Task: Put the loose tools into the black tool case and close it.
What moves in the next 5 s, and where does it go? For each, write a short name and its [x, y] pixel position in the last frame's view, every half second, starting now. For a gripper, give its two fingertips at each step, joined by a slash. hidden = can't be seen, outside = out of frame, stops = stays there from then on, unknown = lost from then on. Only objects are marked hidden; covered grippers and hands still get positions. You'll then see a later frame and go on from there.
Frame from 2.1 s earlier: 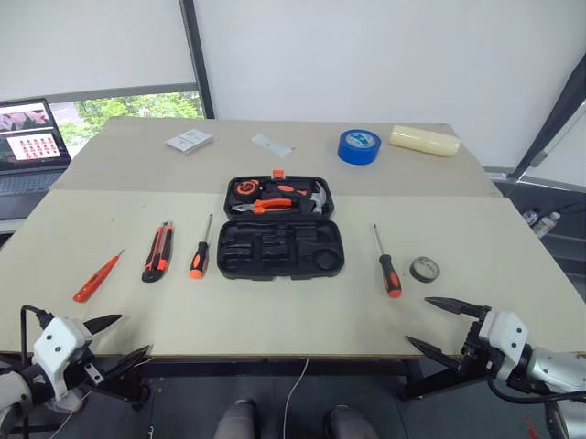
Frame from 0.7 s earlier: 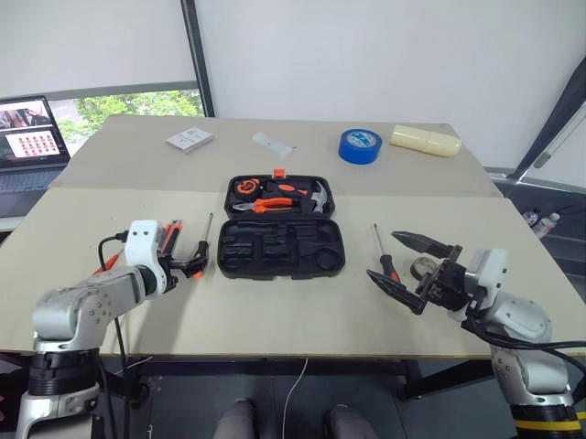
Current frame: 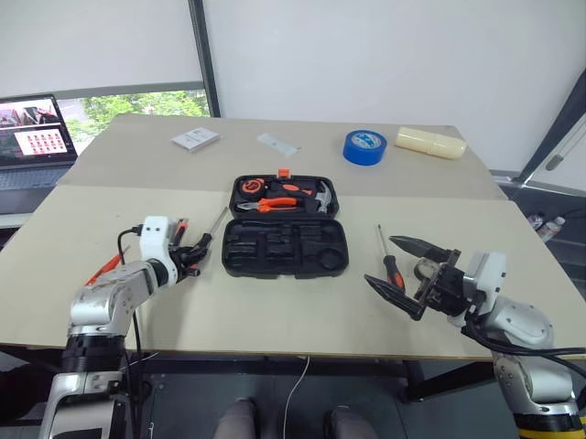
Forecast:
black and orange screwdriver: [204, 242] [234, 220] [273, 229] [275, 228] [276, 226] [278, 226] [280, 226] [279, 228] [273, 229] stops
left gripper: [205, 247]/[207, 252] [224, 224]/[229, 229] [259, 229]/[260, 234] [265, 226]/[266, 231] [271, 222]/[273, 225] [273, 220]/[275, 223] [277, 221]/[279, 224] [266, 229]/[270, 239] [216, 262]/[228, 298] [227, 272]/[239, 314] [233, 273]/[244, 316]
right gripper: [388, 238]/[363, 275] [402, 222]/[377, 259] [408, 212]/[383, 249] [408, 220]/[382, 256] [408, 226]/[381, 260] [407, 226]/[381, 260] [408, 228]/[380, 260] [423, 243]/[389, 268] [461, 301]/[421, 311] [425, 277]/[388, 285] [403, 273]/[381, 278]

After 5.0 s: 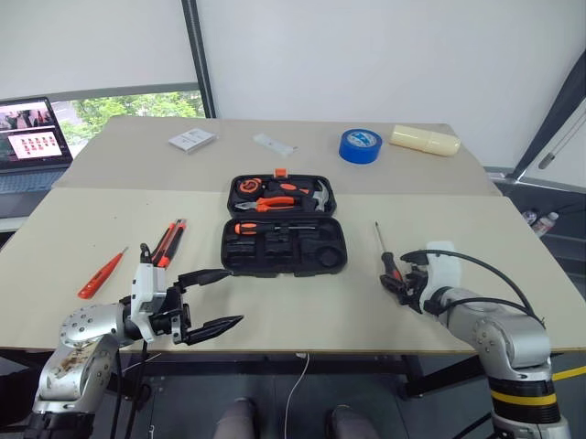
black and orange screwdriver: [272, 228] [269, 229] [267, 228] [267, 228] [266, 228] [264, 228] [261, 229] [260, 229] [260, 229] [263, 229] [266, 229]
black and orange screwdriver: [389, 262] [349, 248] [295, 233] [295, 237] [293, 235] stops
orange voltage tester pen: [102, 274] [97, 277] [94, 279] [94, 278] [92, 279] [91, 280] [87, 283] [86, 283] [86, 283] [90, 280] [93, 276]
orange and black utility knife: [167, 248] [162, 249] [160, 249] [160, 249] [158, 249] [157, 250] [153, 252] [152, 252] [151, 252] [153, 251] [156, 250]
black tool case: [283, 227] [280, 227] [278, 227] [278, 226] [277, 226] [275, 226] [272, 227] [271, 227] [271, 227] [274, 227] [277, 228]
left gripper: [233, 273]/[244, 316] [222, 265]/[238, 303] [205, 258]/[229, 289] [203, 261]/[229, 290] [202, 258]/[229, 286] [202, 256]/[230, 282] [191, 257]/[221, 281] [165, 264]/[199, 282] [139, 270]/[177, 283] [65, 299]/[92, 300] [46, 303]/[51, 301]
right gripper: [403, 273]/[381, 278] [362, 251]/[356, 258] [313, 228]/[312, 237] [312, 232]/[311, 239] [313, 229]/[313, 235] [314, 225]/[314, 230] [311, 191]/[306, 213] [304, 196]/[298, 216] [296, 200]/[290, 219] [333, 212]/[318, 245] [351, 227]/[333, 268]

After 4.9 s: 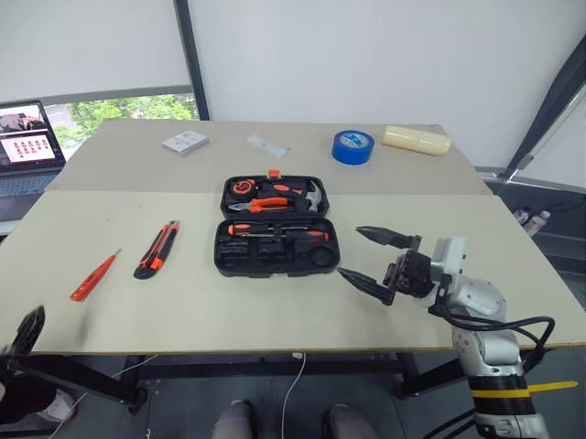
orange voltage tester pen: [94, 277] [91, 275] [116, 233] [256, 244] [259, 240] [262, 239] [258, 240] [258, 241] [258, 241] [245, 244] [258, 241]
left gripper: [37, 309]/[43, 305] [72, 287]/[73, 290] [113, 232]/[120, 238] [250, 240]/[251, 248] [254, 237]/[255, 244] [257, 235]/[258, 242] [255, 229]/[256, 249] [256, 234]/[257, 239] [256, 235]/[256, 239] [171, 226]/[195, 249] [90, 269]/[126, 275]
right gripper: [355, 229]/[336, 268] [339, 222]/[323, 269] [344, 218]/[328, 267] [375, 219]/[361, 260] [374, 228]/[359, 268] [367, 220]/[353, 263] [363, 223]/[350, 266] [361, 229]/[348, 270] [358, 235]/[345, 276] [367, 229]/[350, 269] [362, 227]/[346, 267]

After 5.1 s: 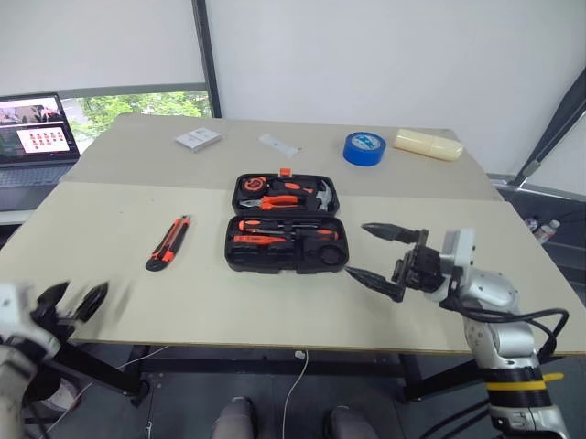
orange and black utility knife: [168, 243] [160, 246] [211, 239] [255, 243] [268, 255] [269, 258] stops
left gripper: [69, 282]/[108, 283] [149, 242]/[165, 246] [209, 232]/[213, 248] [246, 236]/[249, 254] [261, 249]/[264, 262] [269, 244]/[275, 261] [278, 242]/[279, 247] [276, 250]/[277, 254] [259, 258]/[263, 275] [236, 264]/[244, 304] [249, 262]/[257, 305]
right gripper: [361, 226]/[344, 267] [352, 216]/[336, 259] [359, 218]/[344, 261] [368, 222]/[353, 265] [371, 225]/[356, 267] [372, 219]/[356, 260] [370, 220]/[353, 258] [374, 222]/[355, 260] [428, 256]/[401, 288] [477, 293]/[446, 316] [430, 265]/[410, 292]

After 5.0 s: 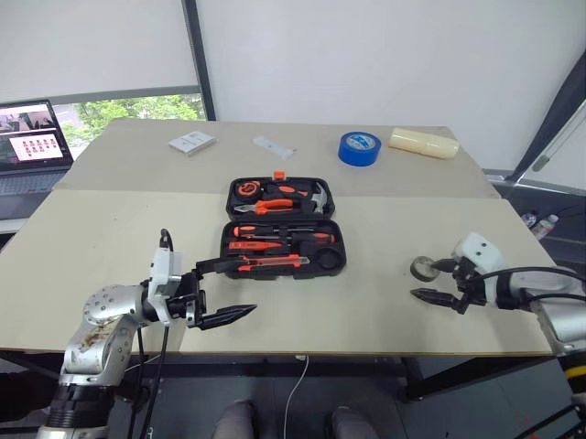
black and orange screwdriver: [271, 230] [266, 230] [266, 230] [268, 229] [269, 229] [266, 229] [262, 239] [259, 259] [259, 278] [262, 277] [263, 272]
black and orange screwdriver: [295, 237] [290, 236] [291, 236] [293, 235] [294, 235] [291, 235] [288, 246] [288, 267] [291, 288] [293, 288] [294, 282]
orange voltage tester pen: [257, 245] [254, 246] [253, 245] [255, 244] [256, 244] [253, 244] [248, 256] [244, 278] [243, 299] [246, 298] [247, 292]
orange and black utility knife: [268, 262] [264, 262] [264, 262] [266, 262] [267, 261] [264, 262] [259, 275] [257, 300] [258, 324] [260, 322] [261, 314]
black electrical tape roll: [425, 269] [411, 261] [347, 244] [328, 254] [327, 257] [324, 257] [322, 270] [324, 295] [328, 318] [331, 319] [332, 311]
black tool case: [282, 229] [277, 229] [277, 228] [280, 228] [280, 227] [277, 227] [274, 237] [273, 257] [273, 277] [277, 276] [278, 268]
left gripper: [249, 262]/[257, 305] [245, 262]/[257, 305] [232, 260]/[249, 297] [228, 259]/[246, 295] [195, 226]/[214, 245] [196, 213]/[207, 217] [212, 228]/[216, 230] [212, 247]/[214, 251] [201, 259]/[209, 264] [207, 242]/[215, 247] [221, 234]/[223, 239]
right gripper: [430, 265]/[410, 292] [410, 261]/[403, 272] [348, 243]/[344, 251] [329, 252]/[325, 259] [340, 235]/[334, 245] [341, 220]/[341, 230] [335, 230]/[338, 237] [335, 250]/[337, 256] [346, 260]/[341, 270] [341, 244]/[334, 254] [332, 238]/[331, 244]

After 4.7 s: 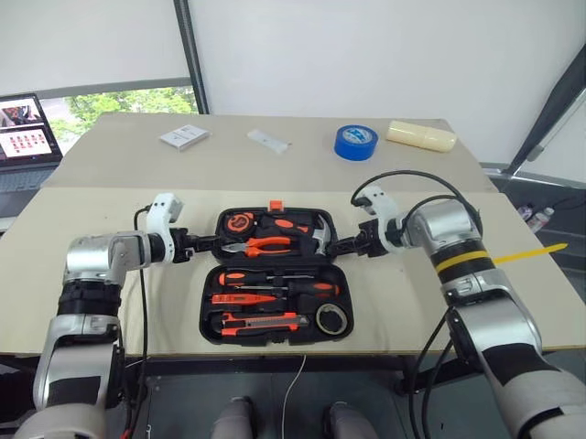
orange and black utility knife: [260, 323] [262, 308] [264, 314] hidden hidden hidden hidden hidden hidden hidden hidden
black electrical tape roll: [331, 319] [333, 305] [335, 310] hidden hidden hidden hidden hidden hidden hidden hidden
black tool case: [277, 276] [279, 262] [281, 274] [289, 296] [290, 298] [285, 285] [284, 273] [281, 277] [277, 277] stops
left gripper: [223, 239]/[223, 244] [221, 231]/[223, 236] [214, 245]/[217, 249] [188, 261]/[198, 270] [201, 261]/[208, 270] [218, 251]/[219, 256] [226, 238]/[227, 242] [274, 263]/[274, 266] [292, 271]/[292, 274] stops
right gripper: [328, 244]/[327, 251] [334, 233]/[333, 239] [349, 244]/[346, 250] [376, 273]/[370, 284] [362, 301]/[357, 312] [339, 297]/[337, 303] [343, 285]/[342, 289] [322, 297]/[322, 301] [310, 300]/[310, 304] [306, 293]/[306, 297] [309, 288]/[309, 292]

